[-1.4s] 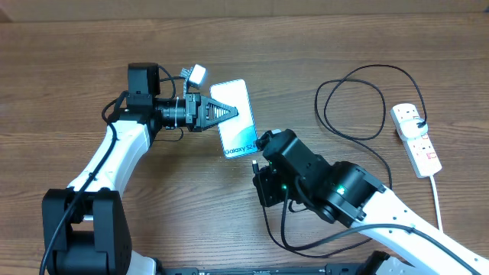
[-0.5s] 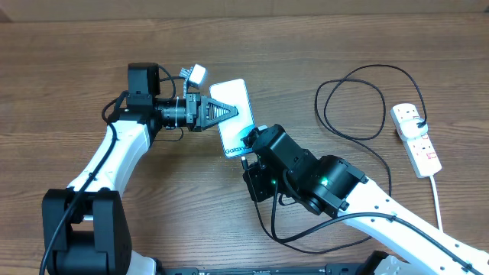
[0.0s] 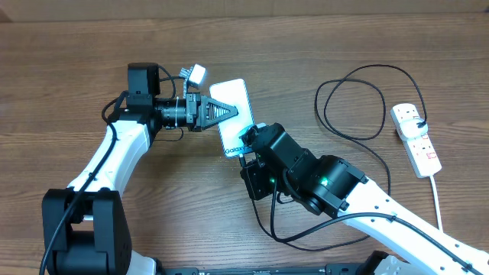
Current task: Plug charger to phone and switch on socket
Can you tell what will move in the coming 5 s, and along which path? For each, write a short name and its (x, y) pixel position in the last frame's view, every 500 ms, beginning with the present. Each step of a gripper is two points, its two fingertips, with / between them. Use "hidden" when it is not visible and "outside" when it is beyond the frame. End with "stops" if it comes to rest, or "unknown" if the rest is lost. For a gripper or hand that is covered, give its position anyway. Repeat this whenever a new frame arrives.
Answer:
robot's right gripper: (246, 174)/(246, 174) (249, 176)/(249, 176) (248, 175)/(248, 175) (248, 175)/(248, 175) (248, 176)/(248, 176) (247, 175)/(247, 175) (245, 172)/(245, 172) (245, 168)/(245, 168) (235, 162)/(249, 157) (233, 172)/(269, 164) (230, 169)/(268, 163)

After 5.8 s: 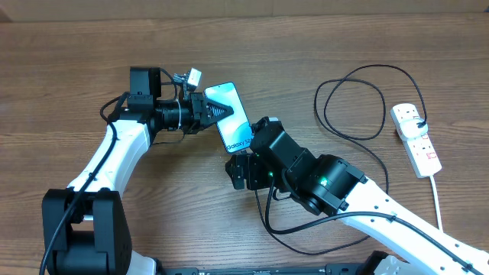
Galaxy smartphone: (230, 118) (228, 116) (228, 116) (228, 116) (226, 115) (221, 114) (218, 110) (217, 109) (224, 118) (239, 129) (239, 140)
black charging cable plug: (244, 155) (244, 154) (244, 154) (244, 154) (241, 152) (236, 150) (233, 148) (231, 147) (235, 153) (244, 166) (242, 176)
robot's left gripper: (230, 112)/(230, 112) (228, 111)/(228, 111) (227, 111)/(227, 111) (228, 112)/(228, 111) (228, 111)/(228, 111) (223, 110)/(223, 110) (222, 110)/(222, 110) (222, 110)/(222, 110) (225, 119)/(225, 119) (242, 132)/(242, 132) (245, 148)/(246, 148)
robot's right gripper: (231, 168)/(265, 162) (226, 158)/(263, 152) (239, 164)/(258, 160) (244, 164)/(252, 162) (244, 159)/(245, 158) (239, 154)/(239, 154) (235, 152)/(235, 152) (232, 150)/(235, 149) (221, 163)/(250, 152) (245, 160)/(283, 147) (254, 165)/(293, 153)

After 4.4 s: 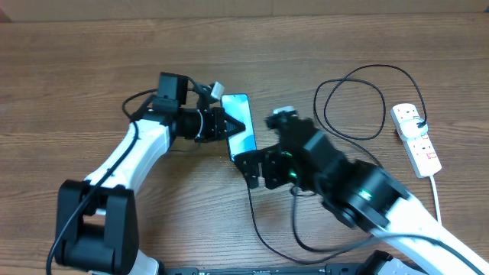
Galaxy smartphone: (239, 127) (239, 138) (239, 149) (236, 154) (232, 154) stops
black charging cable plug: (244, 164) (243, 174) (241, 183) (238, 187) (235, 187) stops
robot's left gripper: (240, 128)/(240, 128) (246, 148)/(246, 148) (239, 156)/(242, 154) (236, 156)/(246, 151) (228, 157)/(244, 148) (223, 156)/(244, 145) (215, 154)/(238, 143) (207, 152)/(232, 141) (202, 154)/(228, 142) (188, 157)/(219, 144) (159, 113)/(196, 99)
robot's right gripper: (239, 160)/(277, 147) (254, 165)/(293, 152) (256, 164)/(295, 152) (251, 160)/(290, 151) (244, 161)/(283, 157) (245, 159)/(284, 157) (245, 159)/(284, 156) (245, 159)/(284, 156) (246, 158)/(285, 156) (246, 157)/(286, 156) (241, 156)/(279, 156)

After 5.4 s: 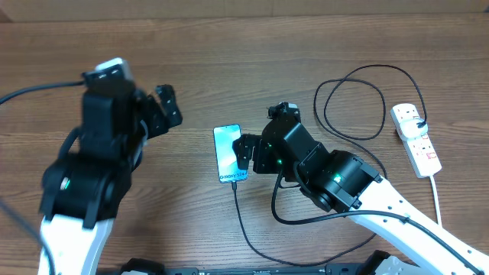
robot's left gripper: (124, 110)/(168, 93) (85, 130)/(134, 109) (84, 131)/(133, 109) (95, 127)/(143, 107) (59, 150)/(109, 124) (26, 177)/(77, 148) (28, 181)/(80, 152) (33, 188)/(85, 159) (38, 204)/(91, 175) (40, 216)/(94, 187) (40, 216)/(94, 187)
robot's right gripper: (238, 146)/(277, 147) (311, 138)/(342, 159) (354, 163)/(355, 164) (389, 177)/(389, 177) (447, 161)/(447, 161) (441, 149)/(441, 149) (433, 145)/(433, 146) (420, 140)/(420, 140) (428, 146)/(428, 146) (431, 138)/(431, 138) (429, 138)/(429, 138)

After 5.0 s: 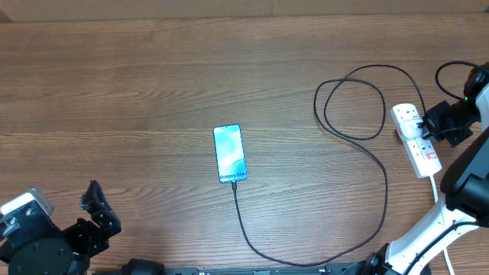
robot's right gripper: (429, 138)/(429, 138) (427, 140)/(427, 140) (441, 127)/(441, 127) (368, 111)/(385, 122) (336, 118)/(377, 137) (340, 94)/(381, 111) (350, 95)/(393, 103) (368, 143)/(409, 140) (366, 148)/(408, 139) (372, 144)/(412, 142) (363, 149)/(400, 155)

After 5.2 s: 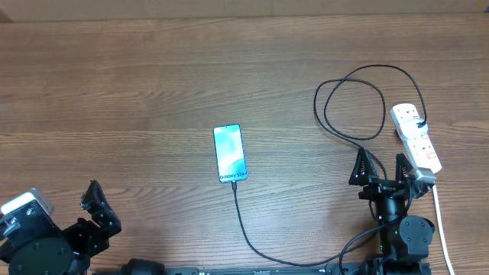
robot's left gripper: (40, 216)/(94, 187) (40, 216)/(94, 187) (40, 216)/(94, 187) (38, 213)/(92, 184) (97, 205)/(139, 185) (138, 178)/(172, 169) (127, 166)/(164, 157) (129, 164)/(168, 159) (133, 161)/(174, 161) stops

